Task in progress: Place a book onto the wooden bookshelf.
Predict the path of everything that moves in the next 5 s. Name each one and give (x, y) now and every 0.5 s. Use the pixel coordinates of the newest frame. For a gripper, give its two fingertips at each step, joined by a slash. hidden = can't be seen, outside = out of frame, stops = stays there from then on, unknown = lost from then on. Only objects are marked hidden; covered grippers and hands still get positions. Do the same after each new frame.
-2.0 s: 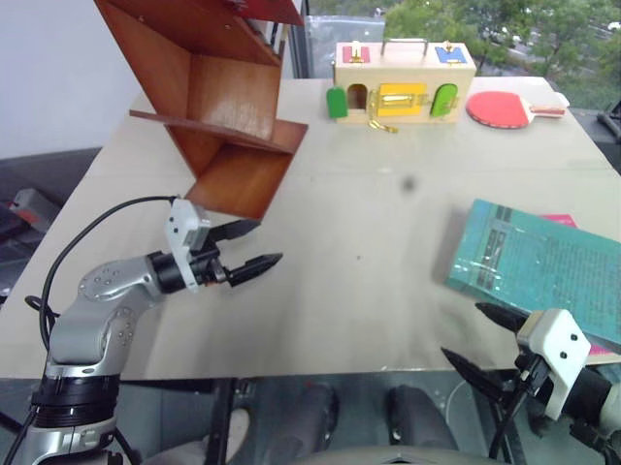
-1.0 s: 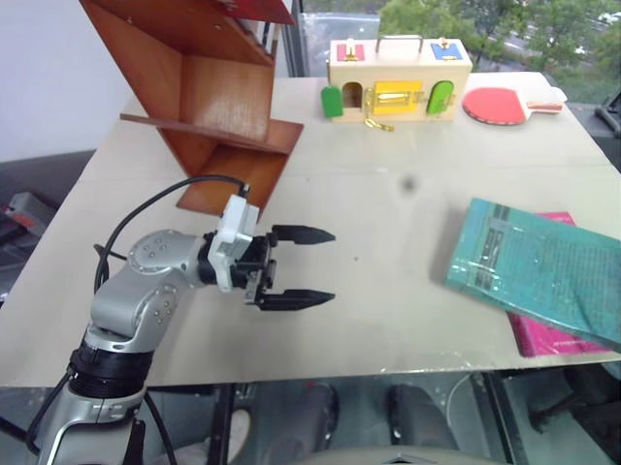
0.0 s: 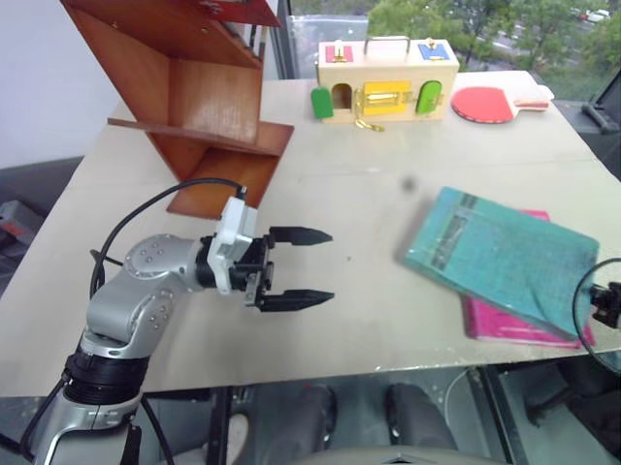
teal book: (505, 256) (430, 239) (435, 240) (431, 239) (431, 237) (431, 232) (427, 232) (424, 236) stops
pink book: (520, 272) (448, 259) (451, 260) (449, 259) (449, 259) (449, 258) (447, 258) (450, 259) (455, 261) stops
left gripper: (333, 238)/(335, 294) (331, 238)/(333, 295) (325, 246)/(328, 301) (311, 251)/(316, 302) (288, 257)/(295, 307) (292, 255)/(300, 304) (305, 252)/(313, 301) (311, 248)/(319, 296) (310, 246)/(321, 293) (310, 243)/(326, 263) (356, 254)/(369, 238)
right gripper: (560, 280)/(556, 293) (484, 262)/(480, 273) (534, 250)/(537, 259) (408, 229)/(409, 237) (362, 250)/(359, 258) (387, 219)/(384, 226) (453, 211)/(450, 219) (467, 219)/(464, 228) (554, 229)/(529, 246) (507, 264)/(473, 313) (468, 257)/(435, 308)

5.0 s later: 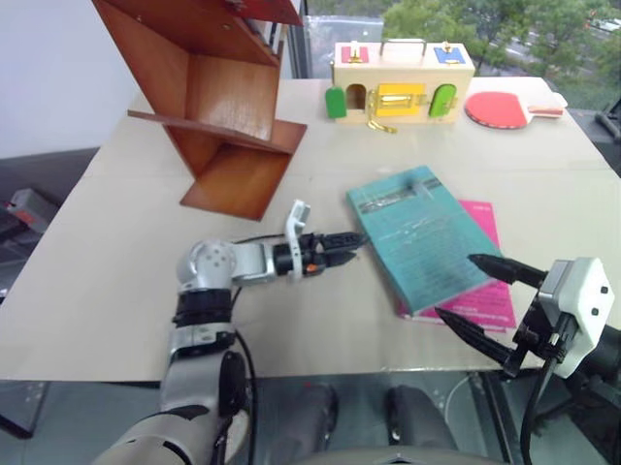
teal book: (427, 238) (421, 236) (397, 225) (371, 208) (382, 134) (432, 53) (247, 64) (202, 105) stops
left gripper: (356, 254)/(369, 238) (376, 255)/(389, 234) (360, 243)/(370, 227) (342, 225)/(348, 215) (351, 172)/(358, 163) (343, 72)/(350, 88) (211, 60)/(207, 76) (206, 99)/(204, 116) (215, 100)/(213, 118) (219, 98)/(217, 122) (247, 118)/(253, 154)
right gripper: (468, 257)/(435, 308) (473, 258)/(438, 312) (486, 239)/(446, 292) (496, 208)/(451, 264) (493, 163)/(450, 219) (521, 152)/(477, 197) (526, 141)/(482, 188) (515, 129)/(475, 195) (542, 94)/(499, 171) (507, 84)/(469, 159) (503, 126)/(468, 188)

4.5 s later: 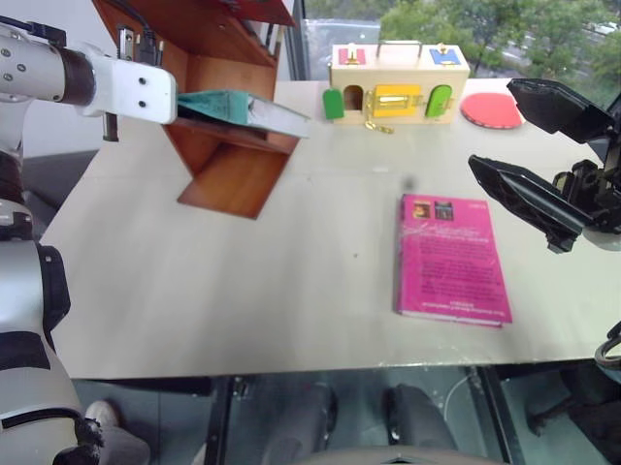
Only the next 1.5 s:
left gripper: (219, 98)/(217, 122) (247, 118)/(253, 154) (274, 139)/(289, 186) (311, 189)/(335, 231)
right gripper: (507, 84)/(469, 159) (503, 126)/(468, 188) (499, 168)/(467, 217) (511, 218)/(478, 252)

